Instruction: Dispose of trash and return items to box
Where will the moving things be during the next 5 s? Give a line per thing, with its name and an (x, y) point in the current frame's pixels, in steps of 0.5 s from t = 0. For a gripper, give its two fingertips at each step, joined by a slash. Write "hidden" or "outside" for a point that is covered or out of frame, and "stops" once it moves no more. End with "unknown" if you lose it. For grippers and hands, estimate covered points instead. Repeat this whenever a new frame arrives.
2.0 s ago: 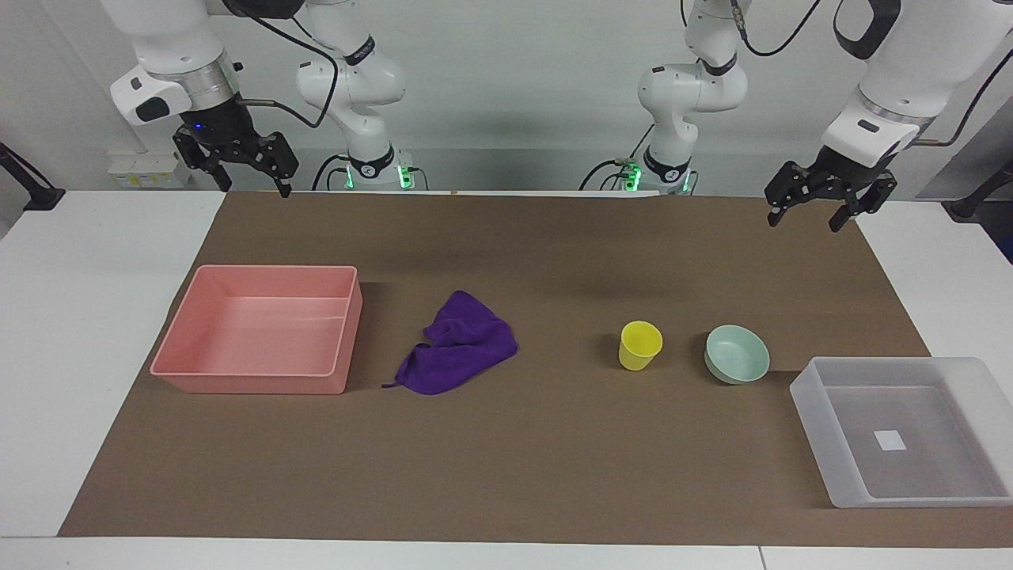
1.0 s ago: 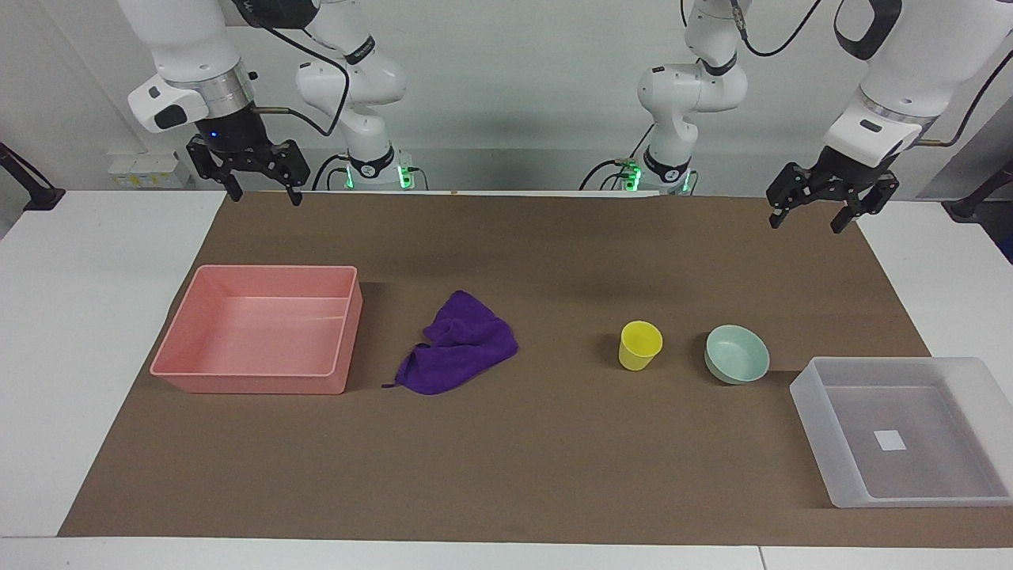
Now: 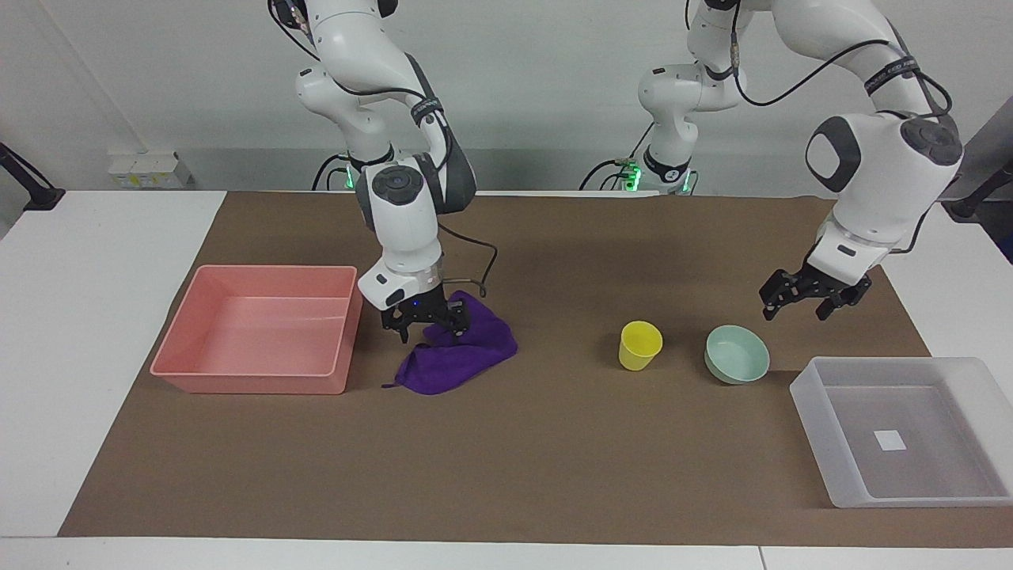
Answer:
purple cloth: (457, 344) (457, 344) (457, 345) (451, 343) (421, 329) (364, 298) (281, 294) (275, 321) (286, 330) stops
pale green bowl: (736, 355) (736, 355) (736, 355) (737, 355) (776, 363) (858, 385) (905, 422) (908, 436) (900, 439) stops
robot's left gripper: (770, 317)/(820, 316) (756, 348)/(800, 345) (746, 361)/(776, 359) (760, 360)/(761, 360) (794, 355)/(795, 355) (887, 374)/(888, 374) (940, 414)/(941, 414) (938, 425)/(939, 424) (926, 429)/(931, 428) (919, 422)/(952, 417) (819, 369)/(876, 371)
robot's right gripper: (406, 340)/(452, 341) (421, 350)/(464, 350) (435, 354)/(453, 354) (442, 345)/(445, 346) (430, 315)/(434, 315) (364, 276)/(367, 276) (255, 271)/(259, 271) (261, 308)/(264, 309) (272, 325)/(277, 326) (251, 307)/(288, 312) (243, 239)/(295, 248)

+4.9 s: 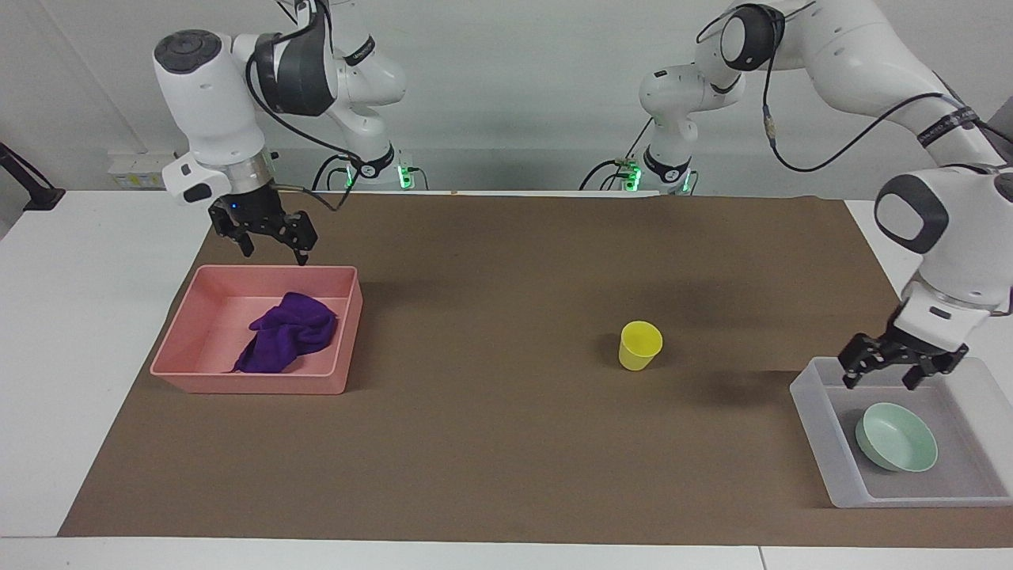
yellow cup: (639, 345) (639, 345) (639, 345) (641, 346) (665, 348) (751, 349) (875, 362) (938, 382) (928, 412) (908, 428) (902, 432)
robot's left gripper: (852, 384)/(908, 384) (684, 346)/(734, 351) (645, 337)/(692, 343) (655, 352)/(667, 353) (669, 353)/(671, 353) (777, 351)/(779, 351) (910, 358)/(912, 358) (969, 383)/(971, 383) (956, 410)/(958, 410) (926, 429)/(928, 429) (922, 424)/(948, 424)
robot's right gripper: (251, 253)/(301, 262) (215, 190)/(271, 199) stops

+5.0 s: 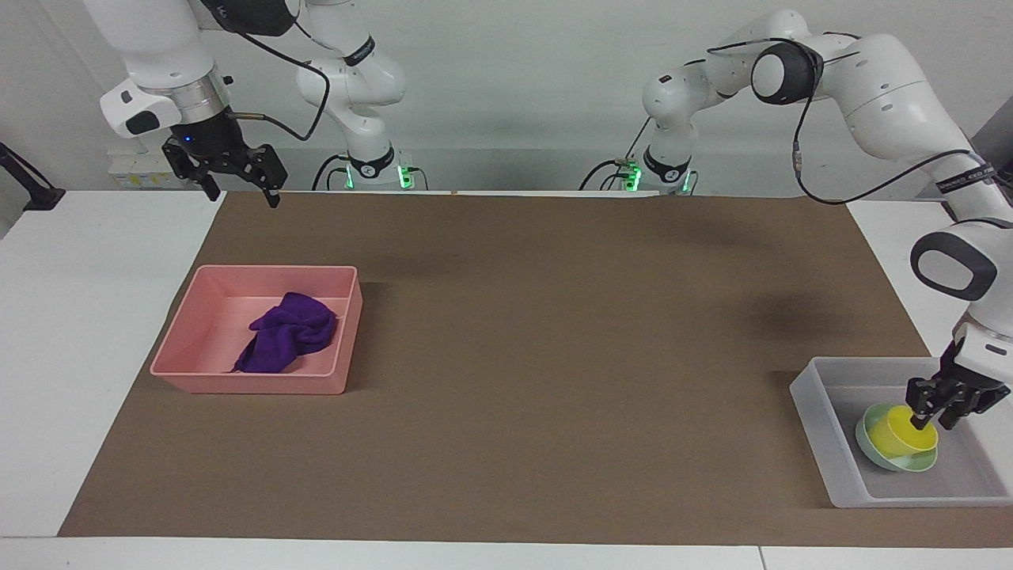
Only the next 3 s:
robot's left gripper: (922, 425)/(946, 424) (867, 342)/(929, 350) (783, 271)/(844, 280) (785, 240)/(844, 248) (784, 229)/(841, 237) stops

